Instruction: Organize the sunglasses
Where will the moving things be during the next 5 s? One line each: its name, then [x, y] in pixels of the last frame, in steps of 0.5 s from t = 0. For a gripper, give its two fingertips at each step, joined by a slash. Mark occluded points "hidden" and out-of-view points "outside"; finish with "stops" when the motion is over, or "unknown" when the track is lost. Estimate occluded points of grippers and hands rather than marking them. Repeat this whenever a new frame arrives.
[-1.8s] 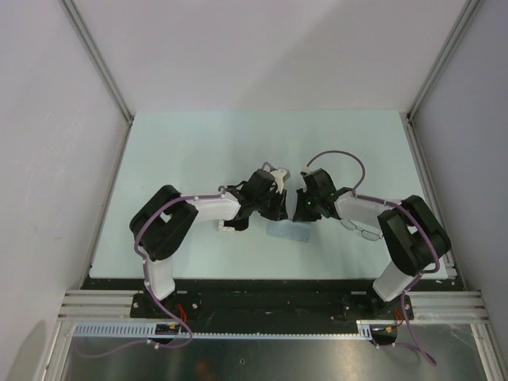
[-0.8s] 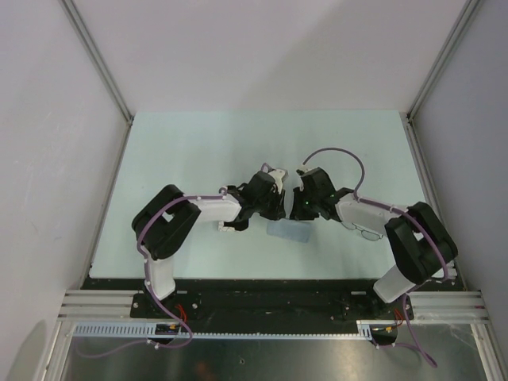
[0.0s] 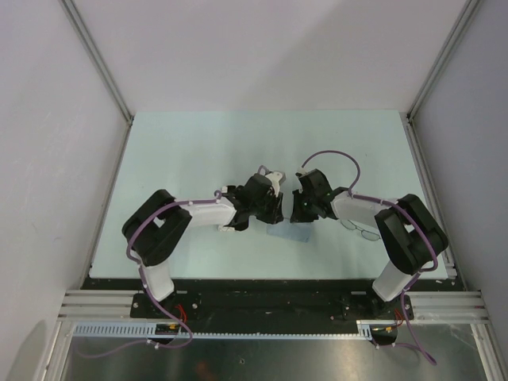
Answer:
black and white glasses case: [235, 208] [235, 208] [235, 208] [235, 208] [235, 208] [235, 208] [235, 208] [236, 207] [238, 205] [250, 198] [259, 195]
robot's left gripper: [279, 217]/[283, 218] [278, 218]/[283, 219] [278, 218]/[283, 219] [278, 217]/[283, 219] [250, 197]/[263, 199] [217, 231]/[219, 231] [218, 235]/[219, 235] [216, 228]/[217, 227] [211, 220]/[213, 219] [214, 204]/[222, 201] [223, 197]/[232, 194]
robot's right gripper: [292, 220]/[293, 220] [296, 220]/[297, 220] [304, 222]/[305, 222] [316, 226]/[317, 226] [289, 200]/[300, 199] [256, 180]/[261, 179] [249, 179]/[252, 178] [251, 189]/[254, 188] [265, 199]/[267, 198] [273, 194]/[278, 193] [284, 200]/[291, 198]

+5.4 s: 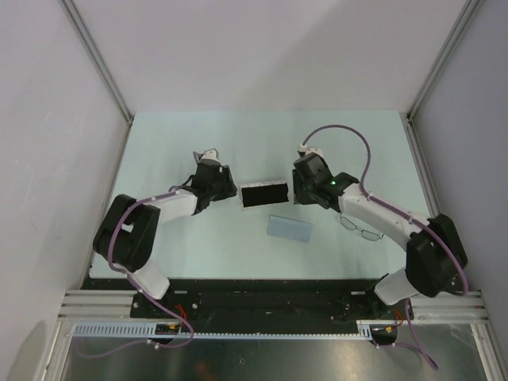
light blue cleaning cloth: [289, 229] [289, 229] [289, 229] [289, 229] [290, 229] [289, 229] [288, 229] [288, 229] [288, 229] [286, 226] [281, 216]
robot's left gripper: [222, 191]/[236, 188] [231, 201]/[249, 199] [256, 225]/[267, 225] [266, 225]/[274, 224] [272, 223]/[280, 223] [270, 222]/[277, 221] [271, 222]/[276, 221] [272, 221]/[274, 221] [273, 221]/[273, 221] [273, 217]/[273, 217] [268, 211]/[268, 211]
robot's right gripper: [296, 197]/[306, 197] [317, 222]/[331, 224] [313, 237]/[321, 239] [311, 235]/[319, 237] [310, 231]/[316, 233] [307, 228]/[312, 230] [306, 228]/[308, 229] [306, 229]/[306, 229] [306, 230]/[306, 230] [306, 226]/[306, 226] [301, 211]/[301, 211]

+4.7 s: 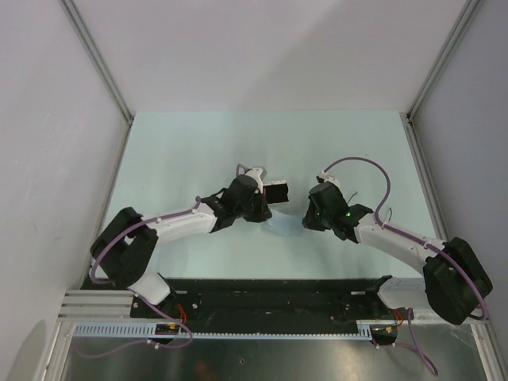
light blue cleaning cloth: [285, 224] [278, 209] [267, 192] stops
robot's left gripper: [271, 215]/[271, 215] [261, 204]/[261, 204] [249, 188]/[249, 188] [249, 192]/[249, 192] [248, 190]/[248, 190] [247, 192]/[247, 192] [247, 192]/[247, 192] [246, 192]/[249, 192] [245, 189]/[249, 189] [249, 188]/[250, 188] [253, 193]/[253, 193]
robot's right gripper: [304, 222]/[304, 222] [297, 202]/[297, 202] [286, 188]/[286, 188] [285, 185]/[285, 185] [283, 186]/[283, 186] [283, 186]/[283, 186] [283, 188]/[283, 188] [282, 188]/[284, 188] [280, 186]/[285, 186] [281, 183]/[281, 183] [281, 189]/[281, 189]

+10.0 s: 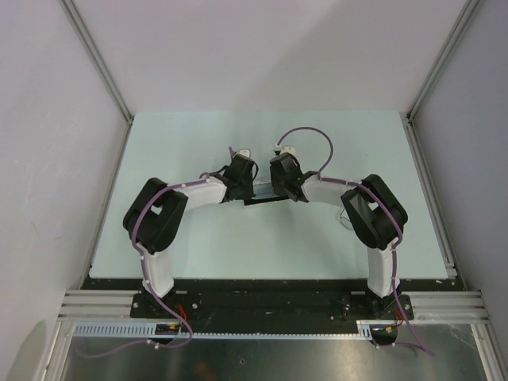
wire-frame sunglasses: [364, 222] [364, 222] [364, 222] [364, 222] [364, 222] [364, 221] [363, 218] [361, 214] [349, 194] [330, 162] [312, 133]
robot's left gripper: [249, 194]/[249, 194] [249, 194]/[249, 194] [246, 180]/[250, 180] [227, 170]/[252, 169] [242, 168]/[266, 170] [246, 171]/[269, 174] [246, 172]/[269, 175] [245, 174]/[268, 177] [246, 171]/[269, 173] [250, 137]/[270, 142] [249, 125]/[262, 134]
robot's right gripper: [276, 189]/[285, 188] [271, 188]/[286, 186] [280, 165]/[298, 165] [333, 184]/[352, 188] [396, 204]/[413, 218] [393, 214]/[410, 235] [383, 220]/[393, 231] [382, 221]/[383, 222] [373, 201]/[373, 201] [355, 145]/[355, 145] [339, 125]/[339, 125]

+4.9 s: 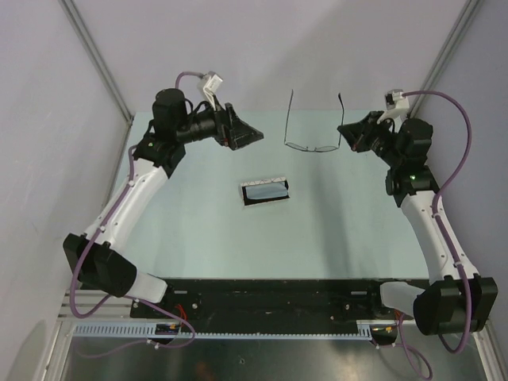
wire-frame sunglasses: [313, 134] [303, 140] [288, 148] [274, 150] [265, 153] [264, 155] [265, 155] [265, 154] [261, 154] [257, 151] [257, 146]
robot's left gripper: [248, 125]/[262, 134] [258, 132]/[258, 151] [270, 143]/[264, 164] [276, 146]/[269, 164] [282, 155]/[272, 170] [286, 160]/[277, 172] [280, 149]/[274, 162] [256, 133]/[255, 150] [252, 142]/[248, 159] [264, 153]/[257, 167] [266, 154]/[259, 167]
robot's right gripper: [340, 127]/[340, 127] [329, 123]/[329, 123] [311, 127]/[311, 127] [299, 127]/[299, 127] [285, 131]/[285, 131] [280, 135]/[280, 135] [282, 129]/[282, 129] [283, 127]/[283, 127] [280, 128]/[280, 128] [267, 128]/[267, 128] [264, 128]/[264, 128]

